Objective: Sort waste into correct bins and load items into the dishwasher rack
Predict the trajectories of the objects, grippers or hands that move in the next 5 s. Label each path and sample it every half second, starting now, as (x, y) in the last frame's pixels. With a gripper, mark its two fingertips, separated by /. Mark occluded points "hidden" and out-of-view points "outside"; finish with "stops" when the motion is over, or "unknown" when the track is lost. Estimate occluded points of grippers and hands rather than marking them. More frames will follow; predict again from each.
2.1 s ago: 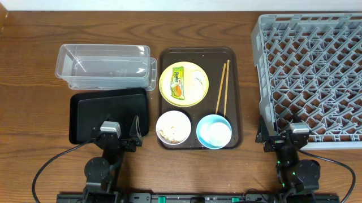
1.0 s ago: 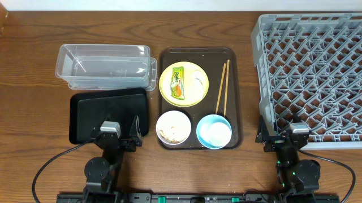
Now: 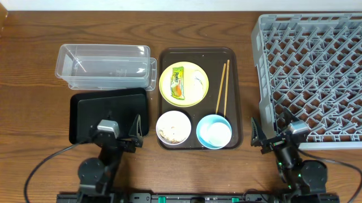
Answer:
white cup: (218, 134) (218, 134) (218, 134) (218, 134) (218, 133) (220, 130) (222, 130) (221, 131) (221, 132) (217, 123) (204, 100)
robot's left gripper: (111, 112)/(138, 115) (127, 102)/(152, 105) (151, 92)/(170, 96) (176, 112)/(199, 119) (194, 121)/(210, 127) (203, 126)/(211, 129) (206, 128)/(217, 132) (209, 129)/(213, 131) (205, 127)/(214, 130) (209, 129)/(210, 130) (194, 109)/(195, 109)
robot's right gripper: (253, 117)/(282, 109) (250, 93)/(278, 89) (247, 83)/(273, 84) (254, 79)/(280, 84) (254, 81)/(281, 86) (254, 81)/(281, 86) (254, 81)/(281, 86) (254, 81)/(281, 86) (254, 81)/(281, 86) (254, 81)/(281, 86) (251, 83)/(276, 83)

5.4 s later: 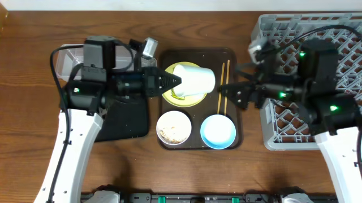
white cup: (193, 81) (195, 86) (196, 85) (263, 93) (303, 104) (302, 111) (298, 113) stops
green snack wrapper: (178, 83) (178, 83) (178, 83) (178, 83) (178, 83) (178, 83) (178, 83) (179, 83) (179, 79) (163, 62) (138, 65)
robot's left gripper: (180, 80)/(181, 80) (184, 87)/(184, 87) (183, 87)/(184, 88) (182, 86)/(185, 87) (180, 86)/(185, 86) (180, 86)/(185, 86) (173, 79)/(189, 79) (164, 83)/(179, 83) (175, 84)/(175, 84) (147, 54)/(147, 54) (123, 61)/(140, 58)
robot's right gripper: (218, 88)/(232, 70) (200, 105)/(203, 77) (200, 101)/(202, 82) (269, 82)/(281, 85) (305, 105)/(322, 114) (293, 101)/(318, 115) (269, 77)/(290, 86) (254, 82)/(275, 87) (252, 83)/(273, 88) stops

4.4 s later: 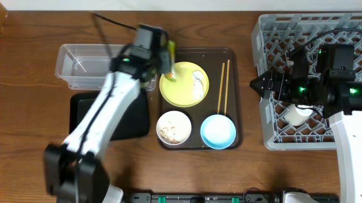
green snack wrapper: (169, 61) (138, 64) (138, 65) (137, 66) (133, 66) (132, 66) stops
crumpled white tissue: (197, 85) (197, 85) (197, 85) (197, 85) (197, 85) hidden hidden hidden hidden hidden (126, 71)
robot's left gripper: (159, 58)/(160, 58) (118, 64)/(134, 61) (151, 55)/(154, 55) (130, 68)/(134, 68) (155, 58)/(172, 60) (192, 92)/(207, 97) (192, 94)/(206, 97) (190, 89)/(203, 91) (194, 84)/(194, 84) (149, 85)/(150, 85) (123, 65)/(137, 61)

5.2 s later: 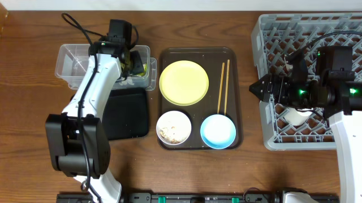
white bowl: (174, 127) (174, 127) (174, 127) (174, 126) (171, 119) (146, 104) (132, 104) (132, 102) (131, 107) (131, 103) (131, 102)
leftover rice: (173, 132) (173, 132) (173, 132) (173, 130) (170, 124) (143, 108) (121, 119) stops
robot's left gripper: (123, 71)/(137, 68) (158, 86)/(174, 87) (184, 118)/(197, 119) (191, 128)/(192, 128) (189, 116)/(190, 116) (153, 94)/(154, 94) (131, 98)/(131, 98) stops

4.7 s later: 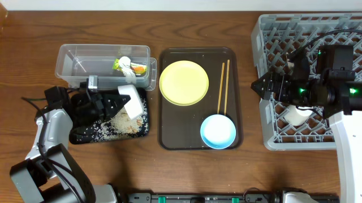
white bowl: (131, 101) (131, 103) (151, 113) (168, 121) (173, 122) (178, 123) stops
robot's left gripper: (129, 98)/(129, 98) (130, 100)/(130, 100) (156, 107)/(157, 107) (187, 123)/(189, 123) (176, 116)/(193, 120) (129, 97)/(154, 96) (117, 100)/(145, 98) (101, 97)/(130, 93) (100, 112)/(128, 111) (106, 115)/(132, 115) (107, 115)/(133, 116)
robot's right gripper: (253, 85)/(276, 91) (253, 85)/(276, 90) (253, 84)/(277, 89) (254, 83)/(278, 89) (254, 81)/(277, 87) (245, 86)/(272, 88) stops

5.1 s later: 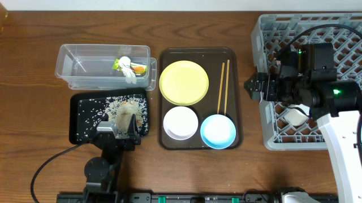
wooden chopstick: (221, 89) (221, 89) (221, 89) (220, 89) (226, 86) (259, 71) (270, 65) (269, 60) stops
wooden chopstick: (227, 88) (227, 88) (227, 88) (227, 88) (227, 88) (227, 88) (227, 88) (227, 88) (228, 89) (253, 64) (268, 61)
robot's right gripper: (246, 85)/(273, 87) (240, 71)/(266, 71) (217, 80)/(227, 81) (216, 88)/(225, 88) (221, 90)/(221, 90) (268, 56)/(268, 56) (267, 67)/(277, 66) (224, 79)/(235, 78) (227, 90)/(231, 91) (240, 74)/(240, 74) (279, 62)/(281, 62)

